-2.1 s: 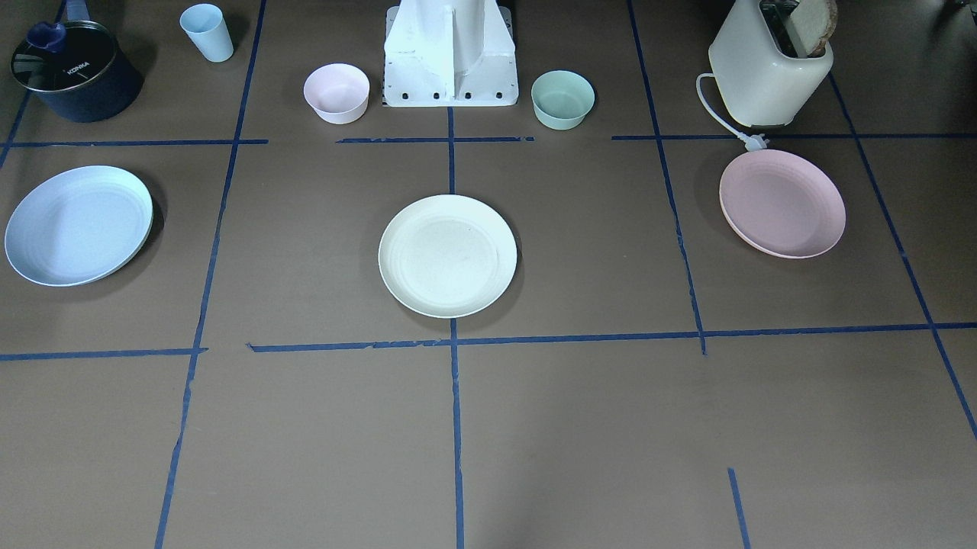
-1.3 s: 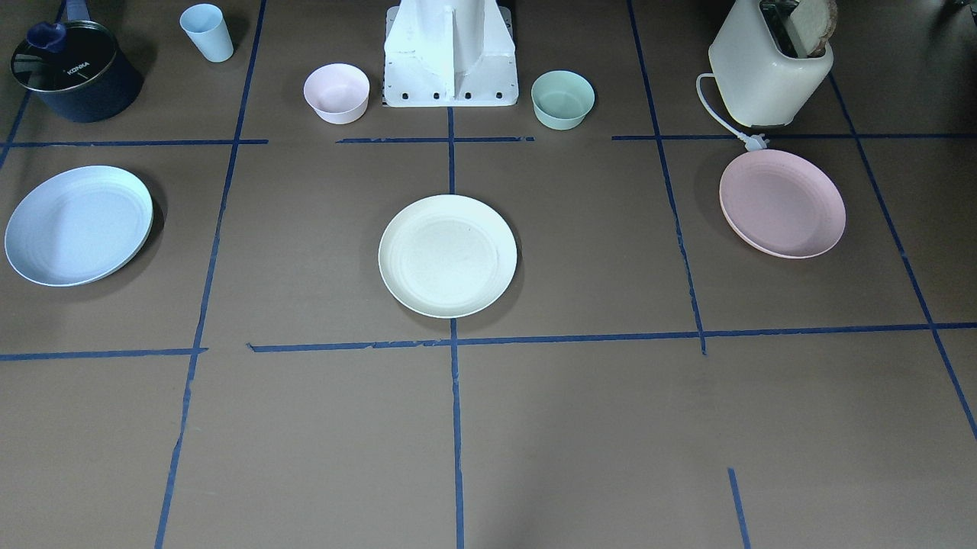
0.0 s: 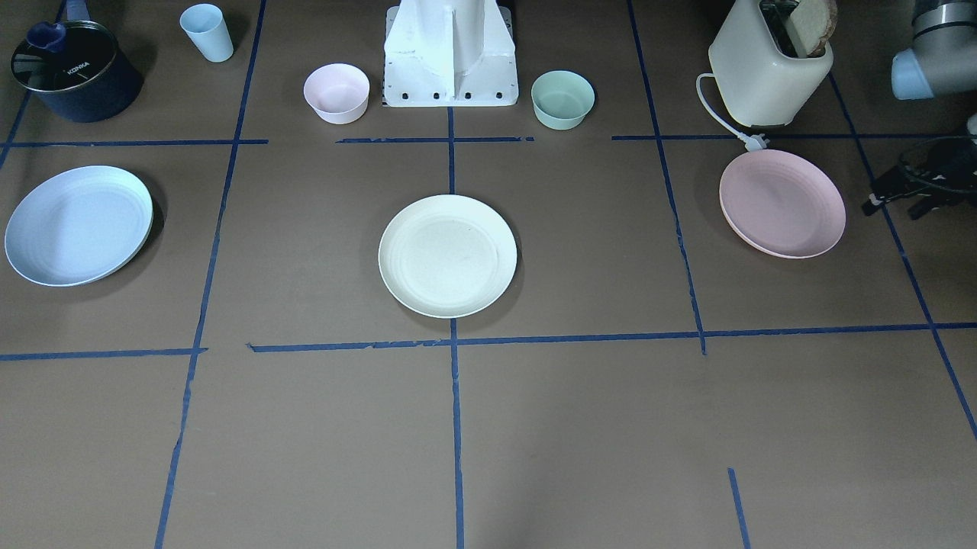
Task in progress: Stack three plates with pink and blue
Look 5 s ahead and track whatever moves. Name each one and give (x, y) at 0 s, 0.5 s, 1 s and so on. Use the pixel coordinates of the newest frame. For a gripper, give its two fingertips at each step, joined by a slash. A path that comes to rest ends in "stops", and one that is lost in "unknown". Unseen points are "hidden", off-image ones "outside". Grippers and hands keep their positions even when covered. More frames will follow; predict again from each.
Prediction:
pink plate: (782, 203) (782, 203) (776, 204) (723, 212) (619, 228) (515, 243) (491, 247) (470, 250) (450, 253) stops
right gripper: (864, 206)/(869, 214) (822, 202)/(828, 209) (820, 202)/(825, 209) (774, 207)/(779, 213) (676, 216)/(680, 222) (577, 225)/(582, 231) (587, 225)/(591, 233) (601, 225)/(606, 235) (616, 224)/(621, 236) outside outside

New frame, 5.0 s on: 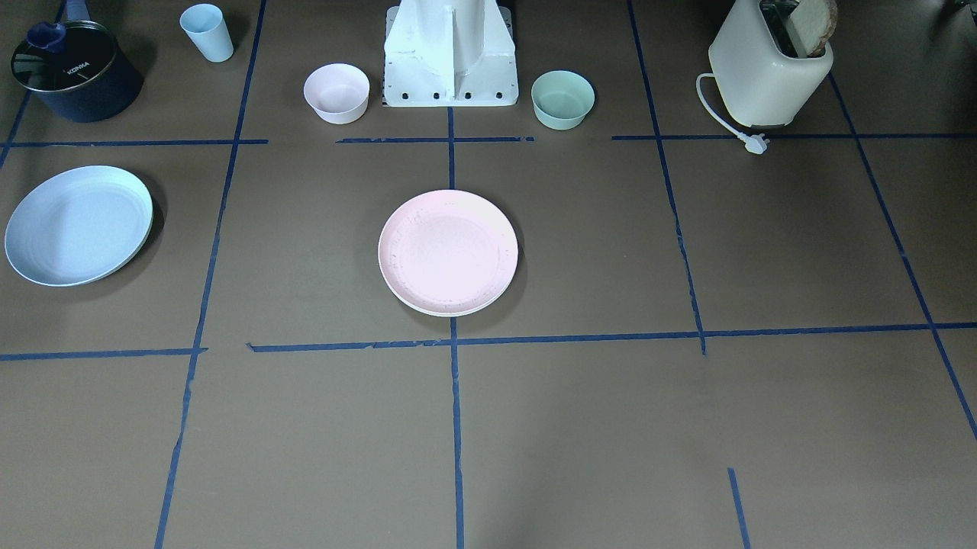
light blue plate: (79, 226) (79, 226) (80, 226) (83, 227) (85, 229) (133, 235) (230, 239) (345, 240) (443, 241) (445, 245) (447, 249)
left gripper: outside outside (7, 234)/(4, 241) (16, 234)/(12, 241) (24, 235)/(20, 241) (69, 236)/(65, 242) (165, 234)/(160, 240) (280, 230)/(276, 236) (370, 230)/(365, 236) (309, 246)/(305, 254) (248, 262)/(245, 271)

